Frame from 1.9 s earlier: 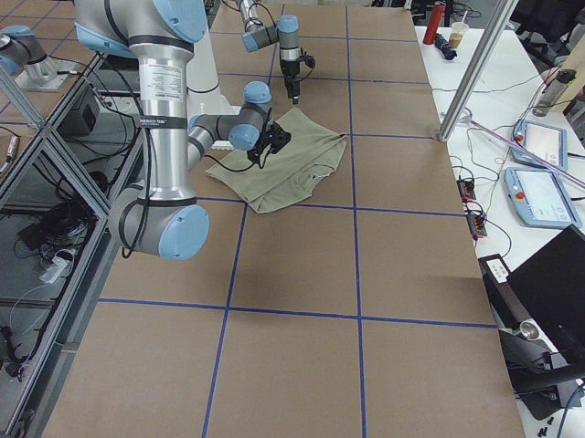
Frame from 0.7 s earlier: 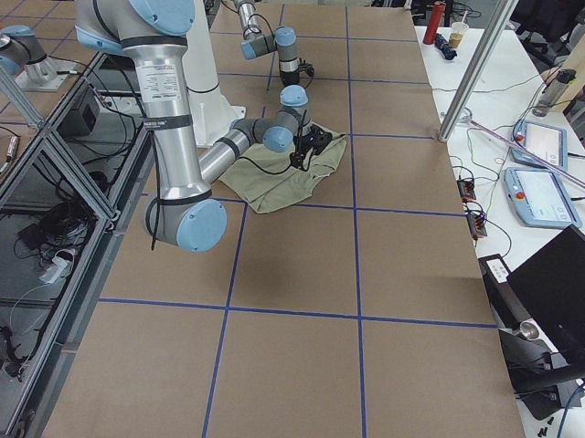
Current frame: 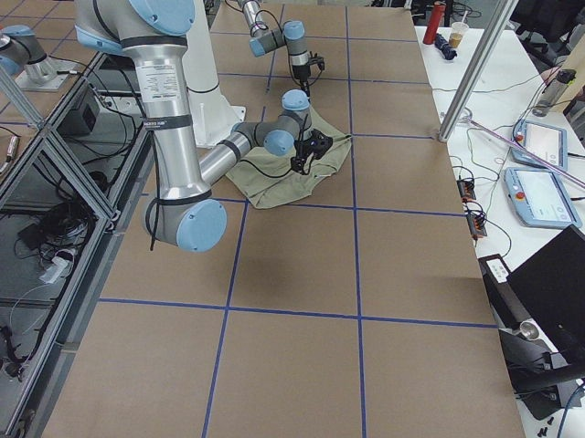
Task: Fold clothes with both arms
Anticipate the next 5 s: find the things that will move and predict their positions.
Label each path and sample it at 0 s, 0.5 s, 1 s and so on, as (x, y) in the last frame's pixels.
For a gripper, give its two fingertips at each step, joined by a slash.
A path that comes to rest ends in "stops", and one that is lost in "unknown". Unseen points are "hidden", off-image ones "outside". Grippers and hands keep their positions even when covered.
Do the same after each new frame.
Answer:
olive green shirt: (287, 159) (310, 149) (330, 141) (338, 138) stops
robot's left gripper: (307, 104)/(307, 105) (345, 97)/(345, 97) (386, 104)/(386, 104) (387, 96)/(389, 98) (366, 82)/(368, 85) (361, 81)/(363, 83) stops
robot's right gripper: (316, 158)/(303, 174) (319, 156)/(305, 172) (323, 152)/(309, 168) (325, 144)/(312, 161) (313, 129)/(303, 146) (293, 125)/(290, 140) (286, 128)/(293, 136) (283, 136)/(291, 140) (279, 134)/(287, 138) (275, 135)/(283, 139) (275, 137)/(279, 139)

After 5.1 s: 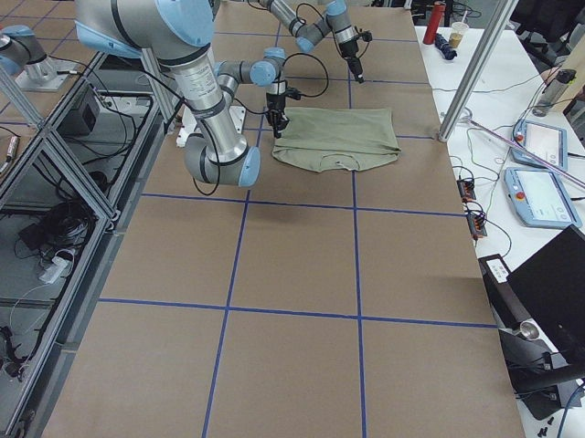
robot's right gripper: (276, 137)/(278, 139) (278, 140)/(278, 140) (271, 152)/(272, 153) (268, 154)/(273, 159) (279, 142)/(277, 154) (287, 145)/(276, 160) (290, 151)/(278, 163) (288, 153)/(278, 163) (285, 154)/(276, 163) (281, 158)/(281, 159) (281, 151)/(280, 152)

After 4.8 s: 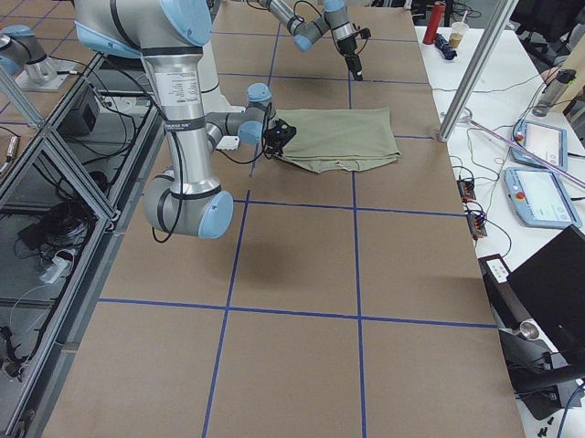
robot's left gripper: (356, 81)/(360, 82) (324, 94)/(328, 94) (291, 102)/(296, 104) (279, 109)/(283, 111) (275, 111)/(279, 114) (277, 112)/(277, 112) (272, 101)/(272, 101) (270, 91)/(270, 91) (311, 83)/(311, 83) (341, 87)/(341, 87) (355, 96)/(355, 96)
robot's right gripper: (281, 155)/(280, 156) (280, 149)/(280, 150) (280, 149)/(279, 150) (280, 150)/(279, 150) (280, 149)/(279, 150) (280, 149)/(279, 150) (272, 143)/(271, 144) (264, 132)/(264, 133) (301, 134)/(300, 135) (347, 139)/(346, 140) (364, 144)/(363, 145)

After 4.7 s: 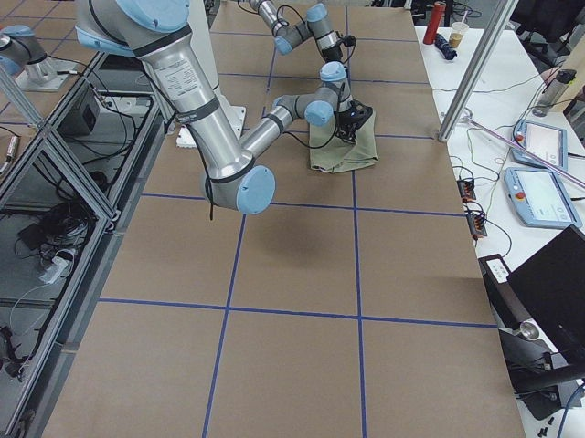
robot's left gripper: (347, 90)/(347, 91) (359, 97)/(360, 97) (374, 84)/(379, 87) (380, 58)/(380, 65) (373, 18)/(368, 26) outside/(359, 5) outside/(350, 2) outside/(346, 3) (347, 1)/(343, 9) outside/(346, 1) outside
robot's right gripper: (354, 141)/(353, 141) (369, 146)/(368, 148) (397, 144)/(391, 159) (411, 180)/(409, 200) (409, 232)/(414, 258) (385, 277)/(391, 308) (360, 285)/(364, 317) (351, 274)/(354, 304) (354, 263)/(358, 291) stops

